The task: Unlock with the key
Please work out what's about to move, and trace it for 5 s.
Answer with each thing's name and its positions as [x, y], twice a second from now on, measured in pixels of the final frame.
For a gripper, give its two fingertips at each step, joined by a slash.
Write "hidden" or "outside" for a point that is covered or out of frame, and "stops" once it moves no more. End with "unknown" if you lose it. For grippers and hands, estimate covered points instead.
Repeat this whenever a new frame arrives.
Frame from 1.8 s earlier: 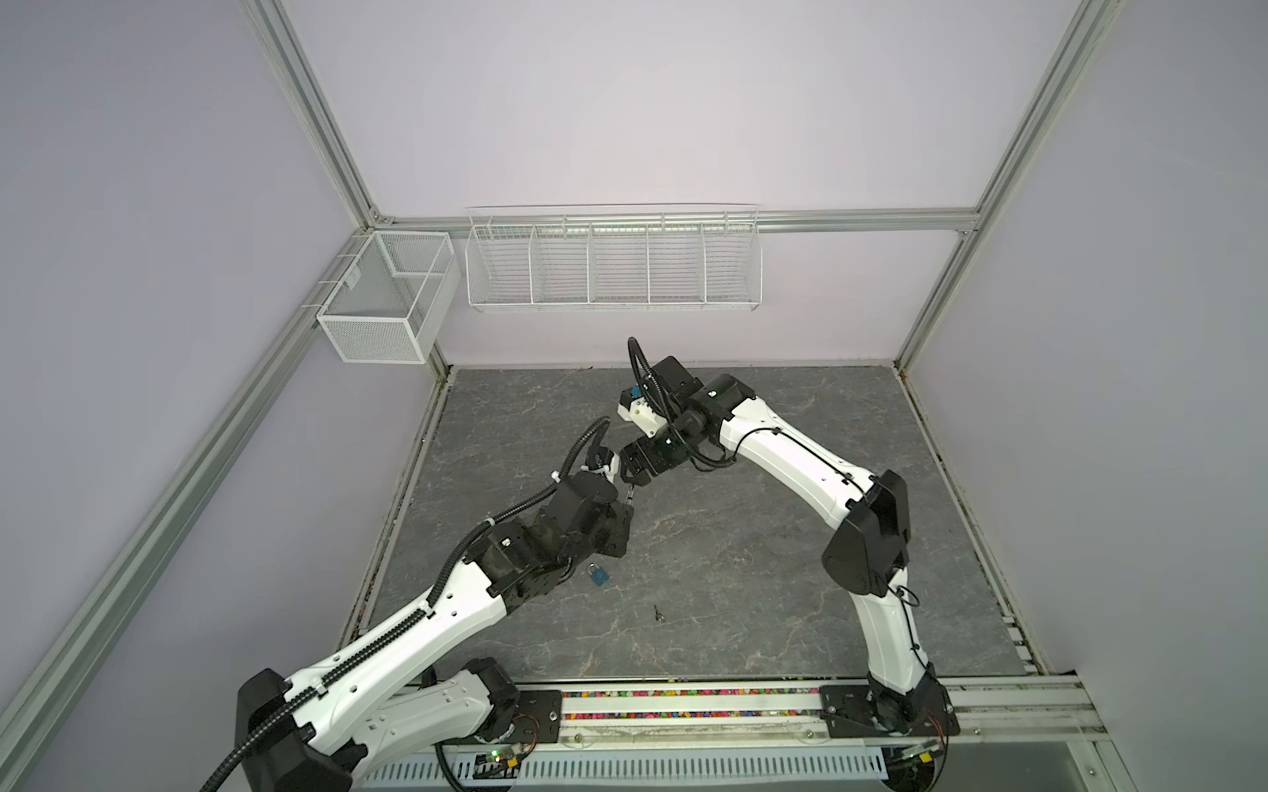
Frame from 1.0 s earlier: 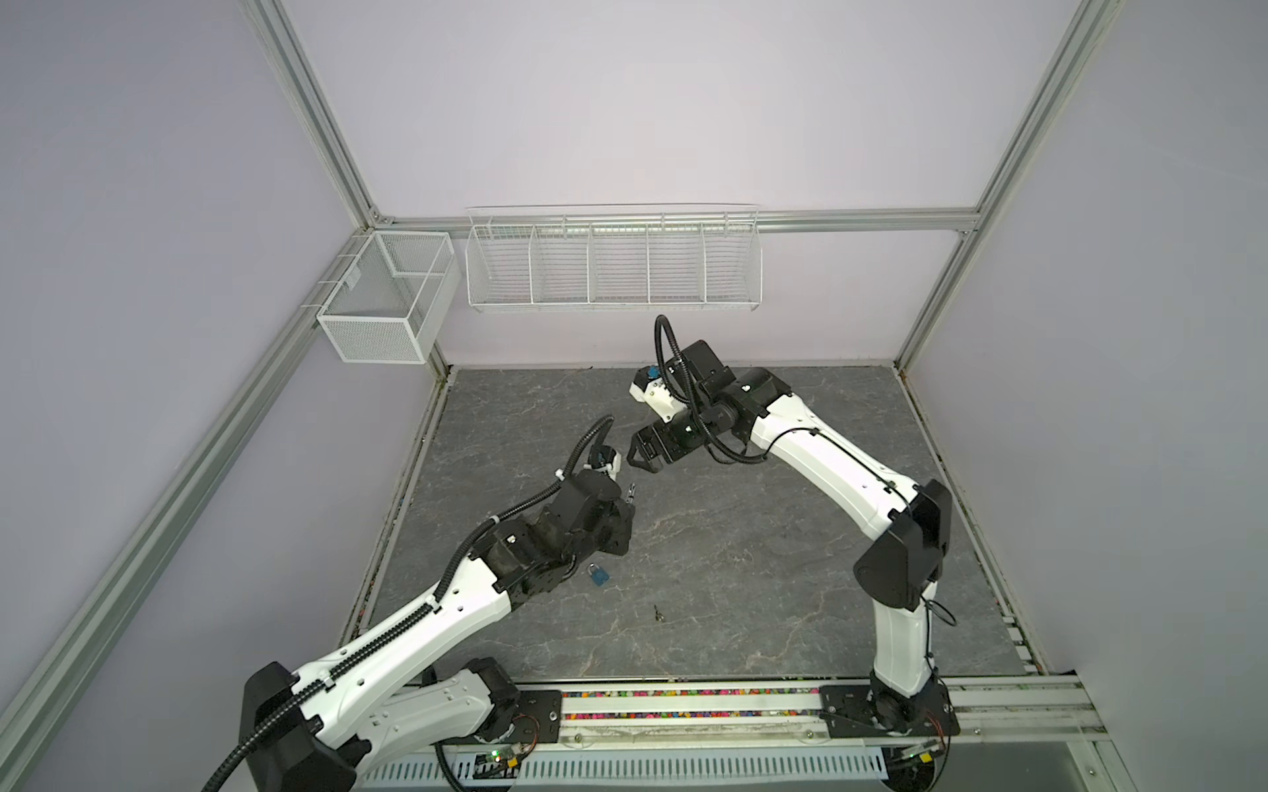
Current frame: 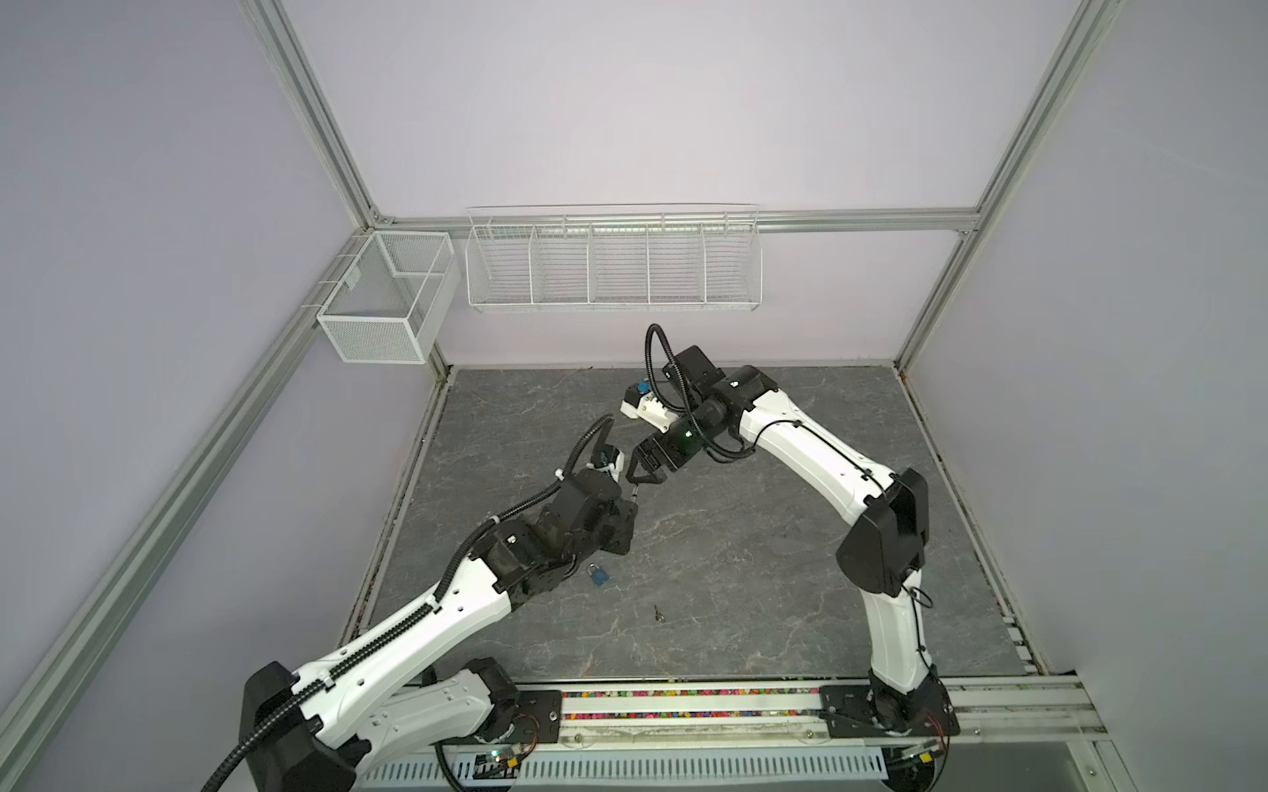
large blue padlock: [630, 503] [632, 503] [632, 501] [633, 499] [636, 495] [636, 497] [636, 497] [643, 488] [641, 484] [639, 479] [636, 475]
robot's right gripper: [630, 479]/[657, 457] [629, 478]/[654, 458] [641, 487]/[664, 469] [652, 467]/[676, 456] [629, 463]/[653, 451] [637, 473]/[658, 459] [653, 473]/[674, 462] [629, 454]/[650, 446] [628, 473]/[643, 464] [635, 473]/[643, 458] [648, 460]/[664, 448]

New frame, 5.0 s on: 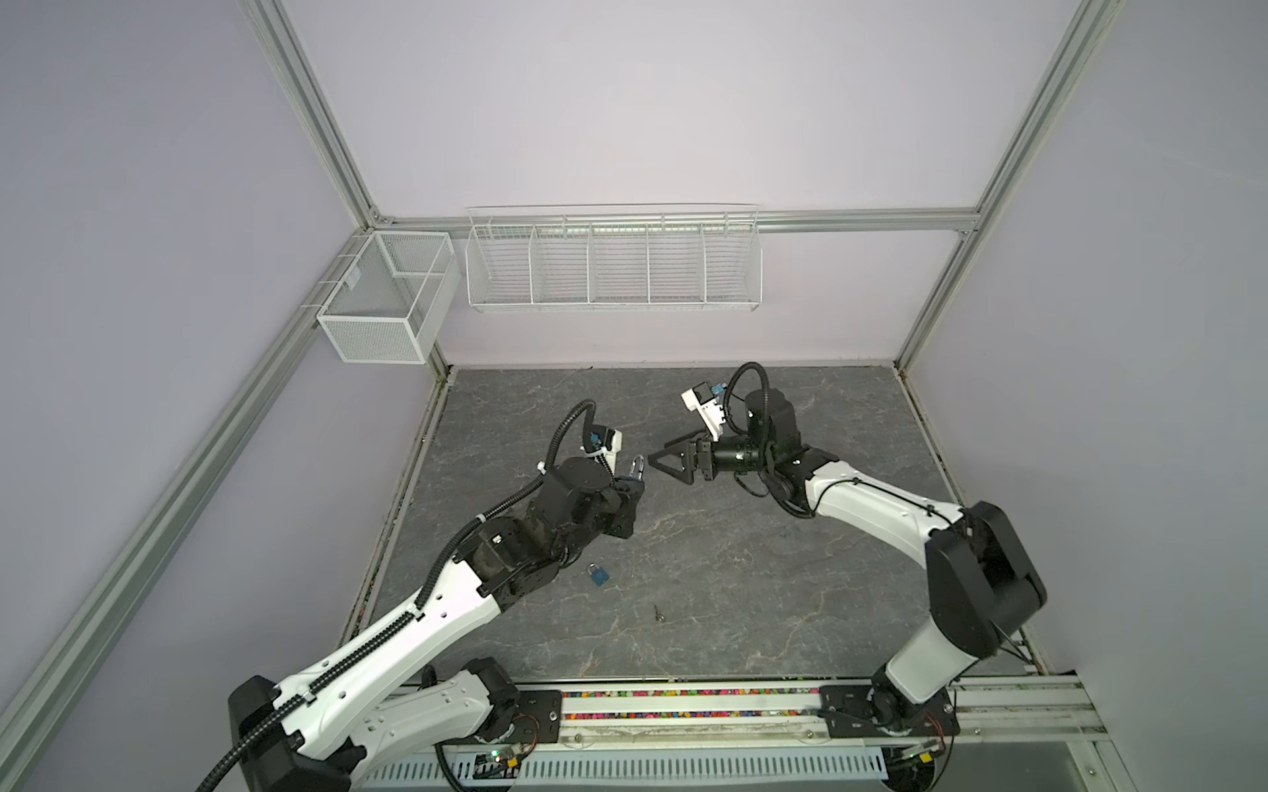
large blue padlock: [636, 475] [634, 475] [697, 509] [721, 479] hidden hidden hidden [697, 497] [679, 507] [679, 512] [686, 500]
robot's left gripper: [621, 482]/[640, 486] [618, 479]/[637, 483] [628, 479]/[631, 479] [637, 488]/[639, 488] [633, 485]/[638, 485] [627, 486]/[633, 485] [626, 483]/[631, 482] [623, 481]/[643, 478] [650, 485]/[673, 482] [665, 460]/[687, 461] [680, 477]/[695, 479]
robot's right gripper: [648, 460]/[664, 448] [634, 452]/[667, 438] [642, 463]/[677, 445] [697, 468]/[736, 461] [702, 493]/[730, 479] [706, 489]/[728, 478] [708, 489]/[724, 484] [690, 502]/[705, 495] [672, 513]/[685, 504] [671, 518]/[683, 509] [680, 508]/[691, 500]

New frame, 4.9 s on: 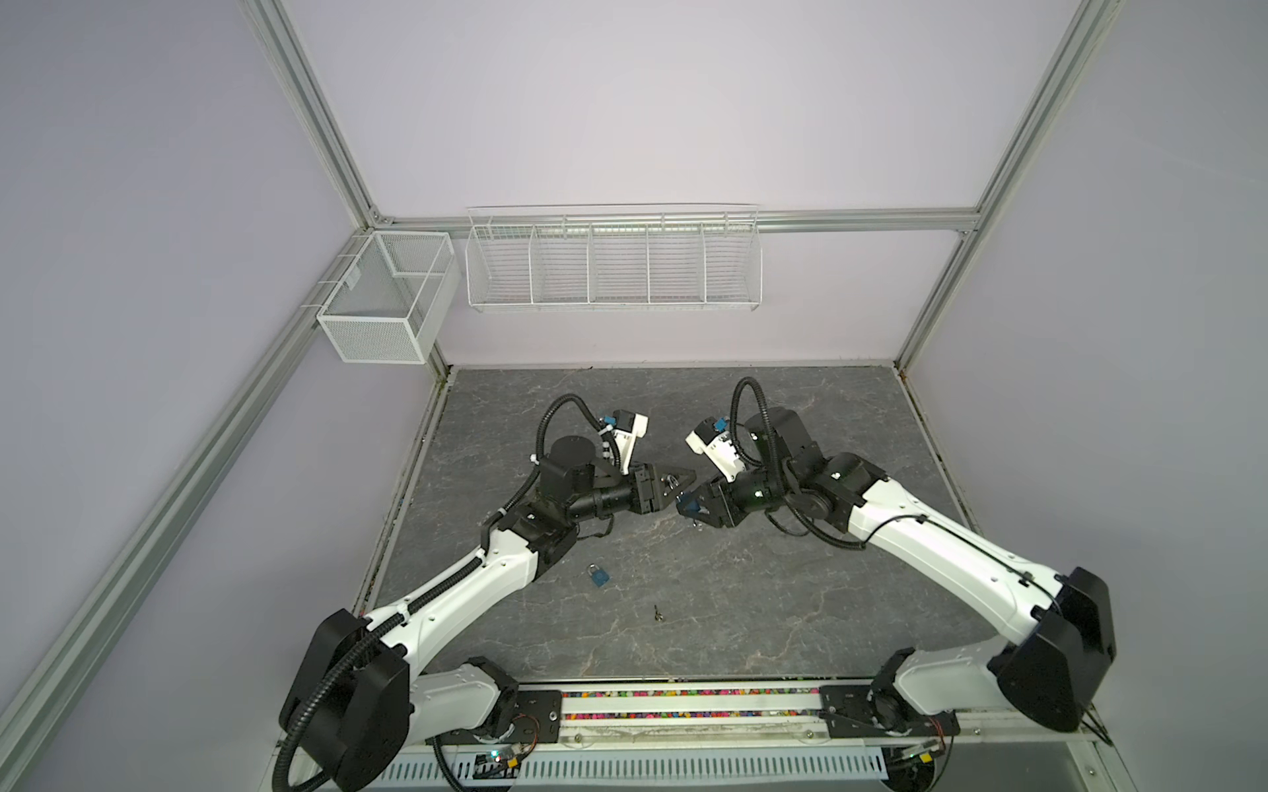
large blue padlock: [685, 501] [691, 495] [695, 499] [690, 506] [691, 511] [695, 511] [704, 499] [709, 483] hidden hidden hidden
robot's left gripper: [678, 475]/[694, 477] [674, 484]/[690, 486] [658, 473]/[682, 470] [654, 486]/[679, 484] [656, 492]/[681, 489] [658, 494]/[684, 491] [660, 506]/[682, 502] [629, 494]/[651, 486] [609, 503]/[633, 494] [597, 506]/[623, 497] [567, 536]/[596, 525]
robot's right gripper: [679, 509]/[690, 500] [685, 503]/[696, 495] [689, 508]/[701, 499] [685, 514]/[698, 502] [688, 520]/[700, 506] [694, 520]/[706, 505] [699, 507]/[711, 491] [711, 495]/[726, 486] [708, 508]/[725, 502] [693, 508]/[730, 497] [653, 601]/[684, 586]

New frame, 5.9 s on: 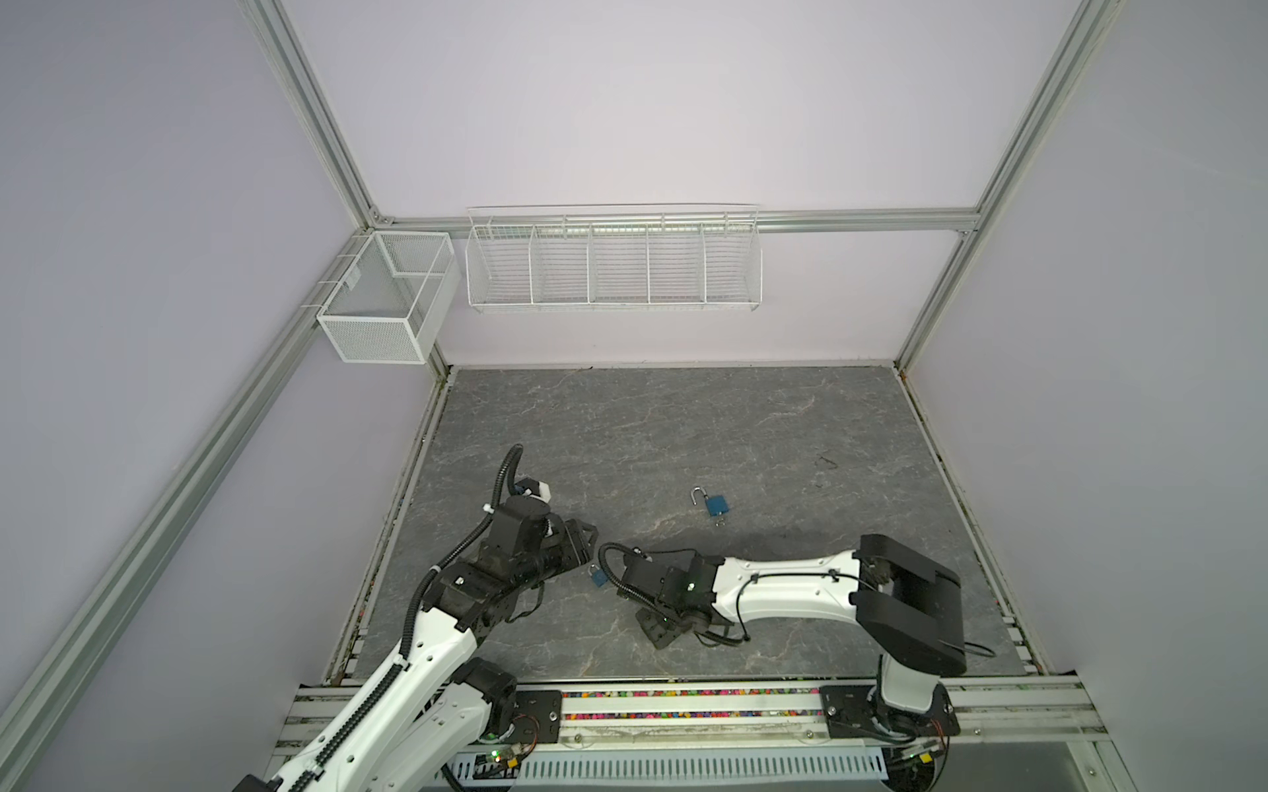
robot's left gripper: [567, 544]/[595, 532] [569, 541]/[596, 528] [597, 542]/[619, 525] [643, 546]/[658, 536] [657, 544]/[661, 542] [656, 525]/[658, 524] [662, 465]/[663, 465] [674, 461]/[675, 463] [676, 463]/[677, 464] [674, 462]/[676, 464] [606, 484]/[632, 480]
robot's right gripper: [655, 622]/[662, 616] [660, 618]/[662, 616] [663, 586]/[665, 583] [658, 574]/[659, 572] [654, 565]/[655, 562] [650, 574]/[665, 544] [672, 500]/[682, 490] [665, 497]/[667, 492] [662, 493]/[662, 491] [661, 492]/[661, 491] [670, 511]/[671, 511]

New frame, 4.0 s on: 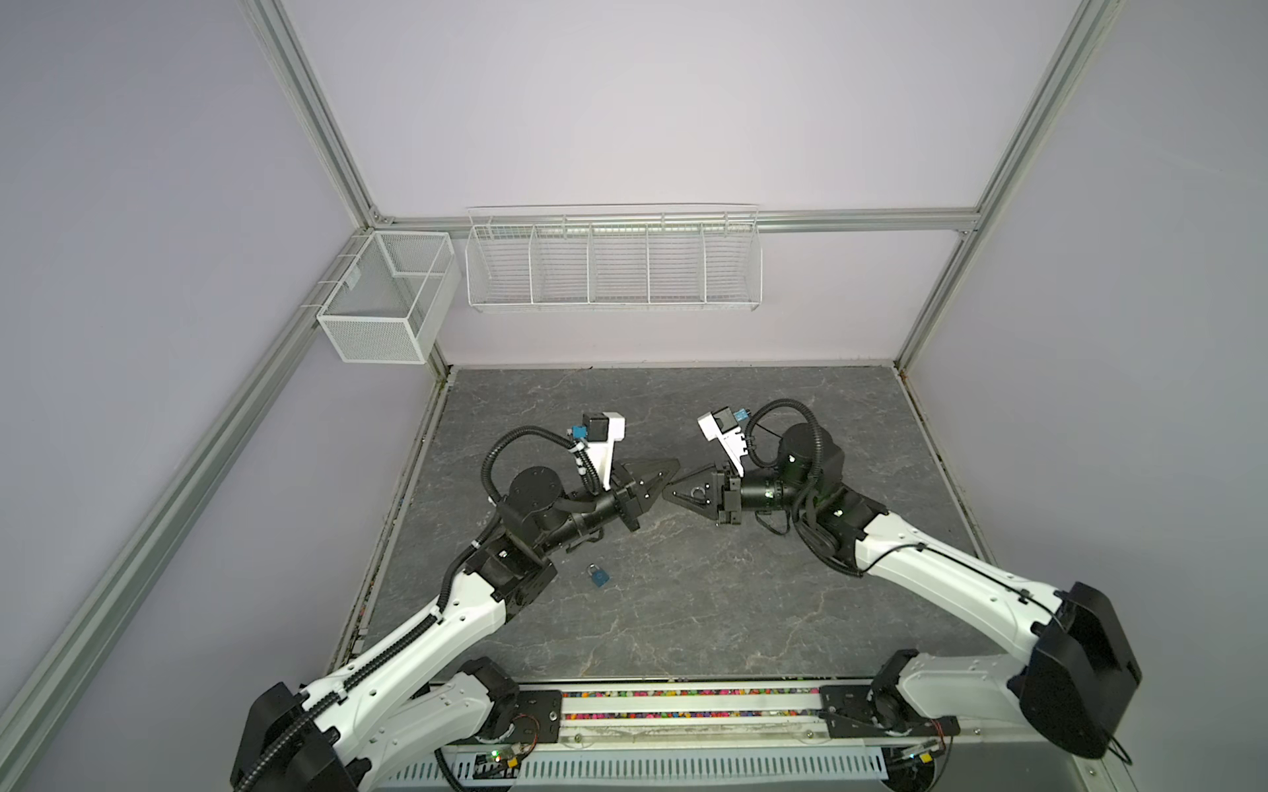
small silver key: [668, 485] [669, 486] [671, 499] [668, 540] [668, 548] [668, 554] [668, 554] [668, 559] [656, 562] [646, 550] hidden
robot's left gripper: [676, 463]/[677, 464] [675, 462]/[676, 463] [610, 477]/[635, 476] [587, 576]/[620, 566] [587, 586]/[618, 577] [595, 580]/[616, 572] [597, 580]/[615, 574] [600, 579]/[612, 576] [617, 529]/[629, 525] [625, 517]/[636, 513] [628, 515]/[640, 511]
robot's right gripper: [662, 493]/[663, 491] [661, 492]/[661, 491] [670, 509]/[671, 508] [669, 556]/[671, 556] [667, 564]/[668, 564] [667, 564]/[668, 564] [667, 564]/[669, 564] [667, 567]/[669, 567] [655, 574]/[657, 574] [642, 554]/[644, 555] [634, 545]/[635, 546]

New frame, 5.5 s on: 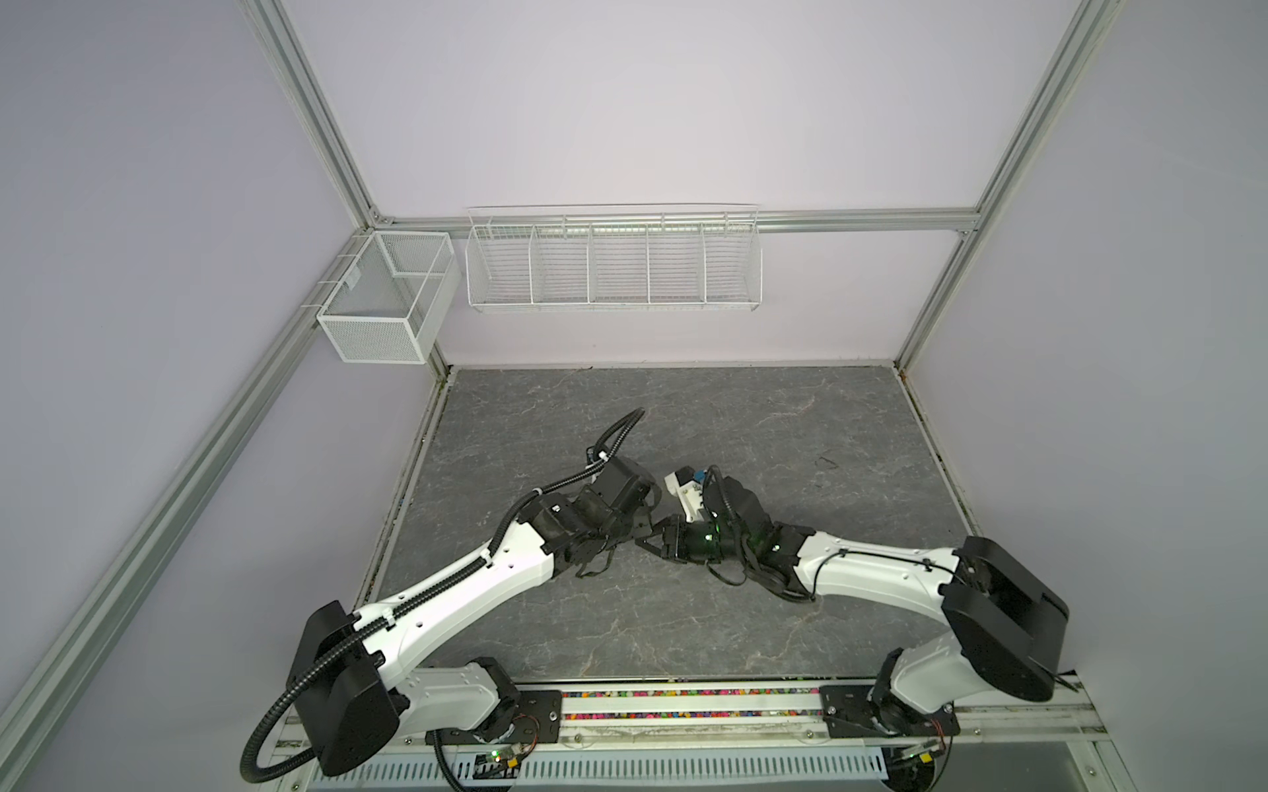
robot's right gripper: [636, 540]/[637, 540] [633, 537]/[634, 537] [633, 531]/[634, 532] [635, 530]/[636, 530] [643, 533]/[644, 533] [643, 532]/[644, 532] [644, 534]/[646, 534] [634, 524]/[635, 525] stops

